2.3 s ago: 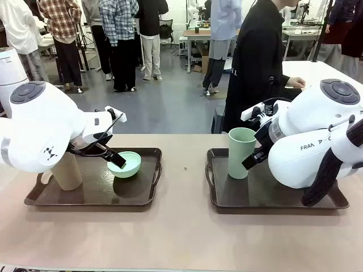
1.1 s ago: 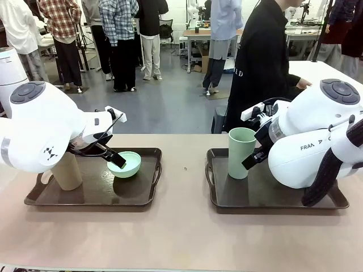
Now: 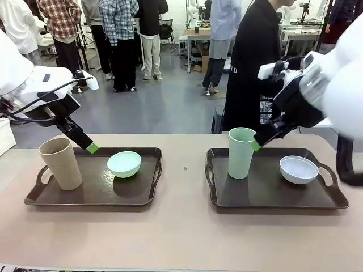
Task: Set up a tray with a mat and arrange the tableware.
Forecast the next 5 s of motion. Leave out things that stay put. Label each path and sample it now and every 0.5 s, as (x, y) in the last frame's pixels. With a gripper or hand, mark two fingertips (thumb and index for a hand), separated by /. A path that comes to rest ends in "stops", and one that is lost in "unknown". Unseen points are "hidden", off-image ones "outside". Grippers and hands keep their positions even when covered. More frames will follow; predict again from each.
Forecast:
beige cloth mat: hidden (306, 76) (299, 83) (280, 91) (255, 97) (251, 104) (252, 109) (254, 111) (255, 112) (255, 112) (252, 108)
hand on the left: outside (305, 73)/(307, 79) (296, 74)/(296, 81) (271, 81)/(272, 87) (243, 87)/(242, 93) (238, 94)/(234, 99) (239, 99)/(233, 104) (241, 100)/(234, 105) (243, 102)/(235, 107) (242, 102)/(235, 107) (239, 95)/(233, 100)
hand on the right: outside (301, 69)/(306, 73) (298, 71)/(303, 75) (283, 77)/(288, 81) (268, 85)/(271, 88) (268, 93)/(273, 97) (271, 99)/(277, 104) (273, 101)/(280, 106) (276, 103)/(283, 108) (276, 102)/(283, 108) (270, 102)/(276, 107)
robot's left gripper: (103, 145)/(88, 129) (93, 150)/(78, 134) (105, 134)/(94, 128) (85, 125)/(81, 132) (30, 111)/(41, 137) (26, 117)/(37, 144) (24, 115)/(35, 142) (24, 115)/(35, 143) (24, 115)/(35, 143) (24, 115)/(35, 142) (30, 112)/(41, 137)
robot's right gripper: (281, 135)/(257, 147) (283, 129)/(267, 133) (302, 124)/(299, 112) (335, 145)/(342, 122) (344, 139)/(361, 105) (349, 130)/outside (349, 130)/outside (349, 130)/outside (349, 130)/outside (349, 130)/outside (345, 127)/(360, 93)

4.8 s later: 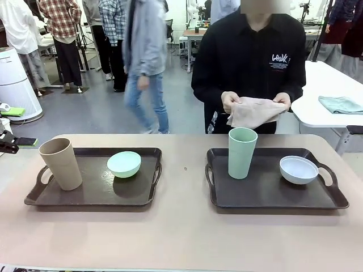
beige cloth mat: (255, 112) (247, 103) (245, 99) (243, 94) (251, 95) (251, 99) (250, 98) (248, 103) (248, 106) (248, 102) (247, 96)
hand on the left: (240, 101)/(234, 106) (237, 84)/(233, 91) (250, 75)/(247, 82) (251, 71)/(248, 76) (246, 74)/(247, 74) (252, 69)/(254, 74) (249, 67)/(253, 74) (248, 72)/(252, 78) (248, 75)/(251, 80) (239, 73)/(243, 78) (218, 68)/(222, 74)
hand on the right: (275, 100)/(282, 106) (263, 104)/(268, 109) (262, 89)/(271, 105) (262, 75)/(248, 89) (261, 73)/(255, 81) (263, 70)/(261, 74) (257, 67)/(256, 72) (255, 74)/(254, 79) (255, 77)/(253, 82) (266, 75)/(264, 79) (286, 73)/(282, 79)
robot's left gripper: (24, 115)/(35, 143) (96, 100)/(96, 112) (122, 105)/(116, 110) (154, 96)/(146, 87) (187, 139)/(186, 114) (187, 139)/(187, 115) (202, 148)/(201, 130) (203, 148)/(202, 130) (213, 148)/(212, 132) (219, 147)/(217, 131) (225, 146)/(221, 132)
robot's right gripper: (349, 130)/outside (340, 108)/(332, 82) (342, 107)/(329, 85) (356, 128)/(327, 119) (358, 145)/(326, 142) (358, 145)/(326, 142) (350, 149)/(319, 146) (349, 149)/(318, 146) (335, 148)/(307, 148) (332, 152)/(305, 151) (326, 159)/(301, 160)

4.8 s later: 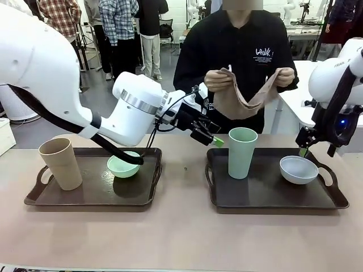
green cup: (241, 153) (241, 153) (241, 153) (243, 154) (244, 154) (246, 151) (245, 152) (246, 141) (248, 122) (250, 103) (251, 110)
pale blue bowl: (299, 170) (299, 170) (299, 170) (299, 170) (299, 170) (299, 170) (295, 168) (300, 160) (311, 147) (322, 135) (322, 134)
beige cloth mat: (245, 100) (250, 91) (251, 92) (234, 95) (225, 97) (236, 102) (245, 108) (252, 106) (256, 98) (260, 91) (271, 131)
hand on the left: (227, 72)/(231, 78) (205, 63)/(210, 69) (206, 68)/(210, 74) (210, 53)/(212, 57) (239, 60)/(240, 64) (246, 69)/(247, 73) (228, 76)/(231, 80) (217, 71)/(220, 75) (209, 58)/(213, 63) (201, 45)/(206, 51) (207, 121)/(205, 128)
hand on the right: (279, 71)/(276, 76) (296, 76)/(292, 82) (299, 73)/(293, 79) (275, 94)/(273, 100) (247, 65)/(244, 70) (250, 66)/(248, 70) (269, 70)/(268, 73) (288, 64)/(286, 69) (306, 54)/(304, 59) (324, 43)/(322, 49) (335, 104)/(337, 113)
robot's left gripper: (222, 145)/(219, 131) (230, 151)/(226, 138) (232, 160)/(230, 147) (238, 162)/(237, 147) (244, 165)/(243, 149) (250, 158)/(250, 155) (249, 161)/(248, 153) (247, 164)/(245, 150) (251, 148)/(249, 131) (253, 119)/(252, 97) (253, 128)/(252, 107)
robot's right gripper: (329, 155)/(303, 156) (325, 161)/(300, 162) (323, 160)/(299, 161) (320, 169)/(296, 171) (317, 173)/(296, 174) (313, 174)/(299, 175) (307, 172)/(304, 173) (307, 169)/(305, 170) (311, 153)/(310, 153) (336, 131)/(334, 132) (333, 134)/(331, 134)

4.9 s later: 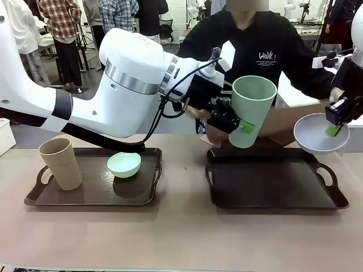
green cup: (251, 110) (252, 109) (252, 109) (252, 109) (252, 109) (252, 109) (253, 119) (255, 124) (248, 129) (246, 147) (248, 153)
pale blue bowl: (322, 134) (322, 133) (322, 133) (322, 133) (322, 133) (322, 133) (312, 143) (304, 148) (300, 155) (294, 158) (291, 162)
beige cloth mat: (269, 126) (277, 153) (278, 179) (281, 192) stops
hand on the left: (205, 114)/(202, 120) (216, 150)/(217, 159) (225, 183)/(221, 198) (198, 153)/(191, 159) (204, 148)/(199, 154) (209, 128)/(207, 134) outside outside outside (243, 117)/(243, 121) (258, 112)/(258, 116)
hand on the right: (331, 96)/(332, 104) (349, 137)/(356, 149) (357, 175)/(360, 189) (331, 156)/(335, 164) (308, 147)/(313, 152) (291, 125)/(295, 131) (279, 115)/(279, 120) (276, 114)/(274, 119) (267, 109)/(267, 115) (265, 105)/(269, 110) (273, 97)/(279, 99)
robot's left gripper: (253, 128)/(252, 107) (254, 126)/(253, 104) (254, 126)/(253, 104) (254, 126)/(253, 104) (254, 126)/(253, 104) (254, 126)/(253, 104) (255, 133)/(254, 113) (257, 142)/(256, 123) (249, 140)/(248, 123) (247, 166)/(248, 150) (249, 165)/(250, 148)
robot's right gripper: (333, 133)/(331, 134) (333, 133)/(331, 134) (333, 133)/(331, 134) (333, 133)/(331, 134) (333, 133)/(331, 134) (333, 133)/(331, 134) (325, 141)/(324, 142) (311, 151)/(310, 151) (309, 155)/(308, 156) (303, 162)/(302, 162) (297, 163)/(296, 163)

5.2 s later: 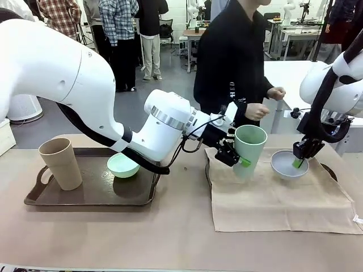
teal cloth mat: hidden hidden hidden hidden (341, 105) (341, 105) (335, 91) (327, 74) (309, 79) (283, 91) (254, 104)
hand on the left: (268, 109)/(268, 113) (291, 99)/(290, 103) (306, 100)/(307, 104) outside outside (345, 103)/(346, 108) (338, 88)/(339, 93) (327, 70)/(328, 76) (311, 72)/(312, 77) (288, 76)/(289, 81) (261, 81)/(263, 86)
hand on the right: (278, 93)/(284, 93) (295, 86)/(299, 85) (298, 86)/(304, 86) (309, 90)/(315, 90) outside (333, 91)/(339, 92) (326, 79)/(333, 80) (317, 66)/(323, 67) (303, 70)/(310, 72) (285, 77)/(290, 79) (267, 83)/(269, 86)
robot's left gripper: (249, 165)/(251, 148) (248, 171)/(249, 153) (246, 170)/(246, 152) (239, 165)/(236, 151) (222, 167)/(219, 155) (179, 152)/(168, 137) (137, 142)/(120, 127) (107, 132)/(89, 122) (116, 139)/(99, 127) stops
robot's right gripper: (297, 166)/(296, 166) (297, 169)/(293, 169) (299, 168)/(293, 169) (303, 158)/(300, 158) (316, 150)/(313, 150) (345, 146)/(335, 148) outside/(341, 153) outside/(348, 144) stops

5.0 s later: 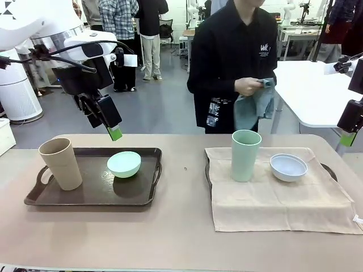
teal cloth mat: (254, 104) (228, 109) (224, 105) (210, 103) (184, 101) (162, 101) (154, 105) (138, 109) (121, 114) stops
hand on the left: (261, 81)/(263, 86) (238, 87)/(239, 91) (229, 84)/(226, 88) (210, 81)/(206, 86) (182, 76)/(177, 82) (158, 76)/(153, 82) (147, 81)/(144, 87) (131, 87)/(128, 93) (115, 93)/(112, 98) (113, 92)/(111, 98) (113, 90)/(111, 96)
hand on the right: (267, 83)/(269, 86) (250, 100)/(248, 110) (230, 90)/(231, 94) (209, 86)/(210, 90) (180, 82)/(180, 85) (157, 83)/(156, 87) (151, 87)/(148, 91) (139, 91)/(134, 96) (125, 94)/(120, 100) (124, 94)/(118, 100) (123, 92)/(118, 97)
robot's left gripper: (116, 138)/(98, 126) (95, 115)/(74, 115) (50, 107)/(27, 116) (40, 88)/(32, 118) (35, 91)/(30, 123) (22, 87)/(20, 124) (22, 84)/(21, 121) (29, 82)/(29, 117) stops
robot's right gripper: outside/(345, 144) outside/(342, 135) (359, 132)/(344, 120) outside (348, 121)/outside (350, 135)/(354, 101) (357, 133)/(358, 99) (361, 121)/(356, 89) (358, 124)/(354, 92) stops

